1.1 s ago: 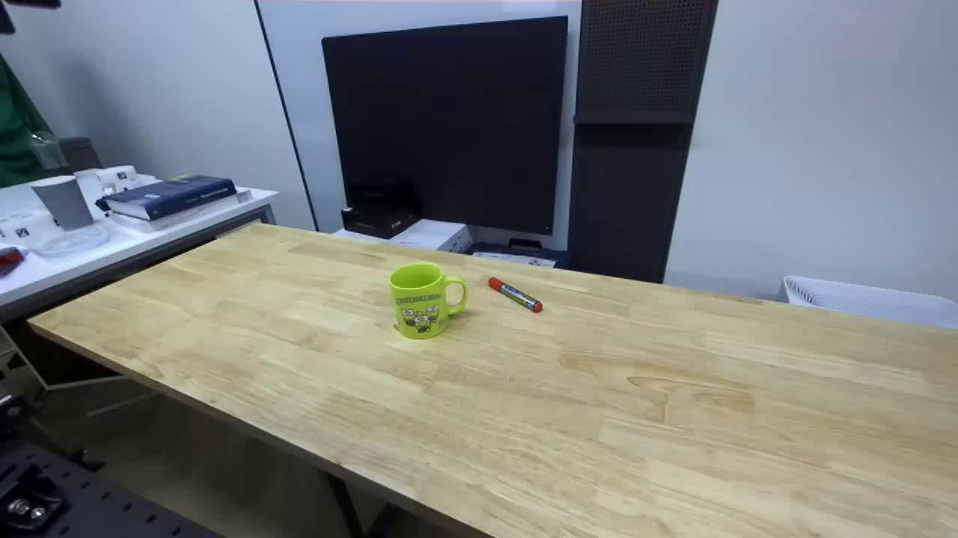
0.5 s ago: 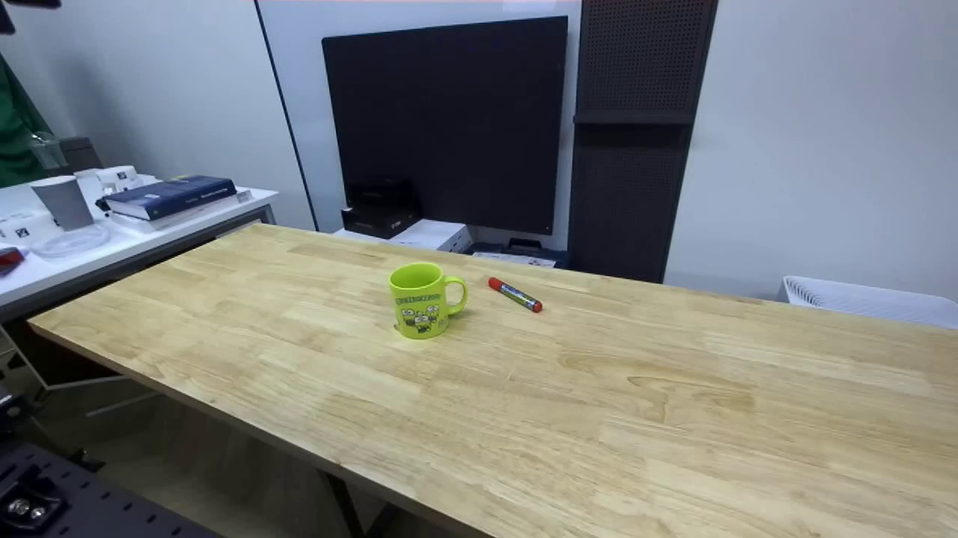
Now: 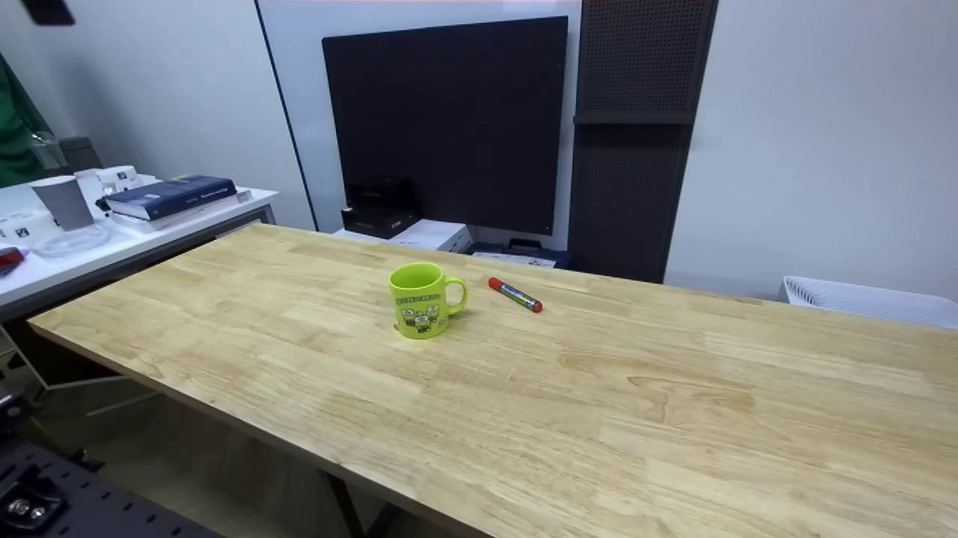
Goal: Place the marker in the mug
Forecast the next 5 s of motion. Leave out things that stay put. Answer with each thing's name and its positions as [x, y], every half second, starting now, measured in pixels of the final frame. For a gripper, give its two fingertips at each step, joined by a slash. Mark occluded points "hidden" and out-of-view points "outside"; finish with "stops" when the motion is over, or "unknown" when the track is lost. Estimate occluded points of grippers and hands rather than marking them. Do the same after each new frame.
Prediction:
gripper: outside/[66, 16] [365, 58]/[284, 73] [473, 109]/[380, 120] [472, 113]/[379, 124] [492, 128]/[410, 143] [529, 182]/[485, 197] [532, 192]/[491, 207] [538, 208]/[496, 228] [535, 247]/[498, 265] [532, 256]/[497, 272] [527, 279]/[494, 295]

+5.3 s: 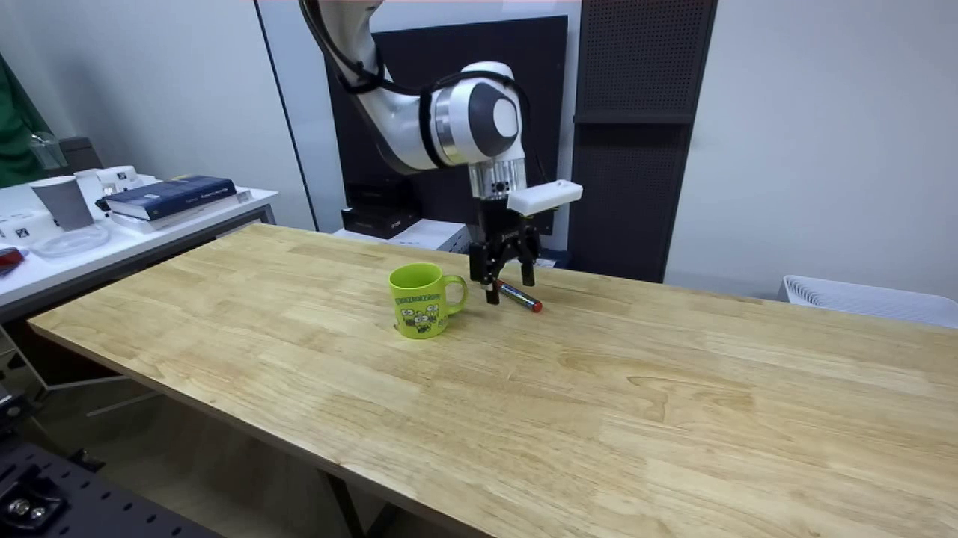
red-capped marker: [515, 294] [515, 294] [515, 294] [515, 294] [518, 286] [500, 244] [449, 186] [435, 210] [441, 243] [442, 251] [438, 256]
gripper: [528, 287]/[496, 304] [534, 280]/[501, 298] [525, 285]/[493, 301] [523, 292]/[508, 300] [522, 292]/[514, 296] [507, 248]/[499, 252] [445, 185]/[432, 184] [440, 218]/[428, 217] [444, 253]/[432, 253] [446, 259]/[434, 259] [442, 264]/[431, 264]

